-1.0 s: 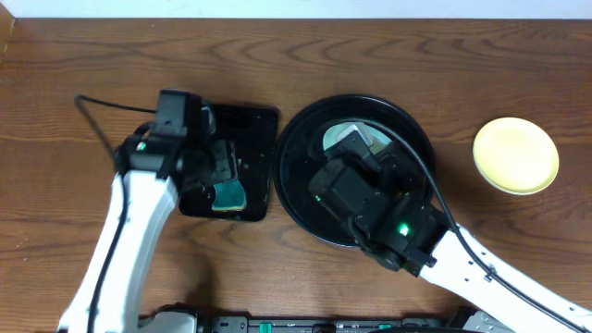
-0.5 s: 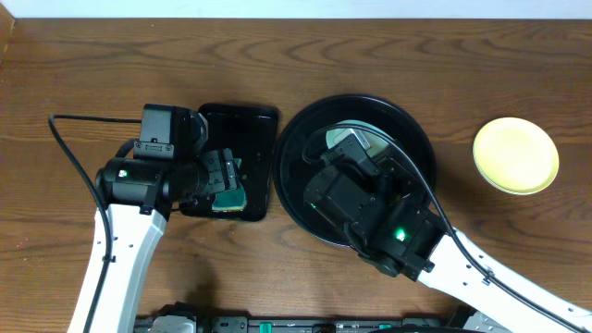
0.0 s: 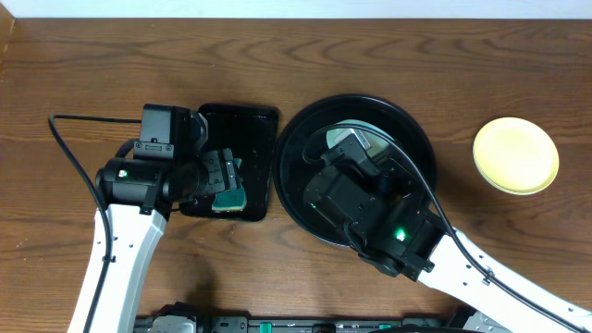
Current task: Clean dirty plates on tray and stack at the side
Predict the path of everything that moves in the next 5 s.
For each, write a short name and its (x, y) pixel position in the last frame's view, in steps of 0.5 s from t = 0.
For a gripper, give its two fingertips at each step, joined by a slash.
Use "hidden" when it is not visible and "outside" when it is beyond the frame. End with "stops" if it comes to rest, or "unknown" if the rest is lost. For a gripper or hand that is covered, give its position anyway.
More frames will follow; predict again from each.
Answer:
pale green plate: (360, 145) (360, 145) (364, 141) (389, 138) (496, 140) (517, 152) stops
robot's right gripper: (396, 144)/(396, 144) (396, 144)/(396, 144) (401, 140)/(401, 140) (428, 133)/(428, 133) (556, 152)/(556, 152) (539, 134)/(567, 167) (434, 158)/(478, 154) (445, 204)/(504, 187) (421, 207)/(472, 193) (419, 198)/(469, 184) (419, 198)/(469, 184)

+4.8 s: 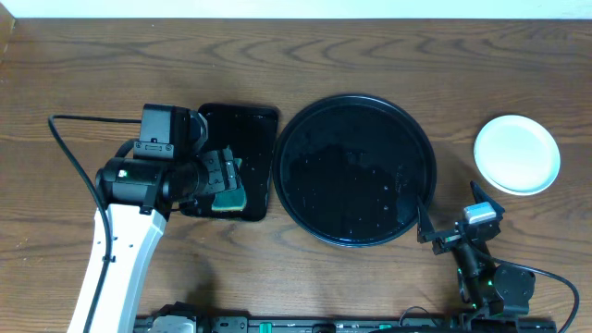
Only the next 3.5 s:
robot's left gripper: (197, 175)/(236, 168) (187, 159)/(228, 152) (169, 172)/(214, 175) (177, 181)/(218, 185) (183, 185)/(223, 188) stops

